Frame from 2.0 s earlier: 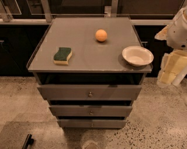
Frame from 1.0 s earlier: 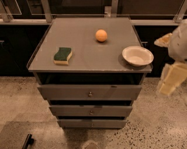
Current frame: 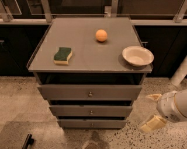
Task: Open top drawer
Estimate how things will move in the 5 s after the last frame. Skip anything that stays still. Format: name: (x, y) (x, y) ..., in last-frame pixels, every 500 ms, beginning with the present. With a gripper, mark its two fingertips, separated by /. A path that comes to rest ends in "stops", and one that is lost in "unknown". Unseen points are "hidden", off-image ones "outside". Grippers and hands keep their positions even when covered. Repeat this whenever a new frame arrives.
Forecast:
white robot gripper with yellow fingers: (146, 97)/(141, 130) (143, 106)/(141, 119) (140, 110)/(139, 115) (136, 108)/(136, 111) (135, 98)/(135, 101) (134, 92)/(133, 95) (131, 91)/(130, 93) (122, 85)/(122, 87) (119, 84)/(118, 85) (118, 78)/(117, 80) (116, 74)/(115, 76)

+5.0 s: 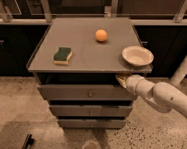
white robot gripper with yellow fingers: (116, 74)/(115, 76) (115, 75)/(115, 76) (114, 74)/(113, 76) (113, 74)/(112, 76) (110, 75)/(110, 77) (111, 76)/(110, 78) (110, 79)/(109, 81) (110, 79)/(110, 81) (111, 79)/(111, 81) (111, 78)/(110, 81) (106, 78)/(106, 80)

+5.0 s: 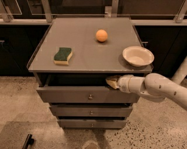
gray drawer with metal knob: (90, 89) (90, 89) (90, 89) (90, 90) (90, 90) (90, 92) (89, 93) (89, 95) (89, 97) stops
white robot gripper with yellow fingers: (106, 78)/(106, 80) (106, 80)/(105, 82) (106, 81)/(106, 83) (107, 81)/(107, 84) (108, 82)/(108, 84) (107, 84)/(107, 86) (106, 86)/(106, 88) (104, 92)/(104, 94) (103, 98)/(102, 100) (102, 109)/(101, 112) (102, 111)/(101, 114)

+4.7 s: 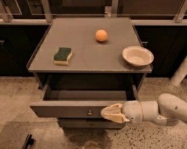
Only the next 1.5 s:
white robot gripper with yellow fingers: (102, 111)/(101, 114) (101, 111)/(101, 114) (101, 111)/(101, 114) (102, 107)/(101, 121)

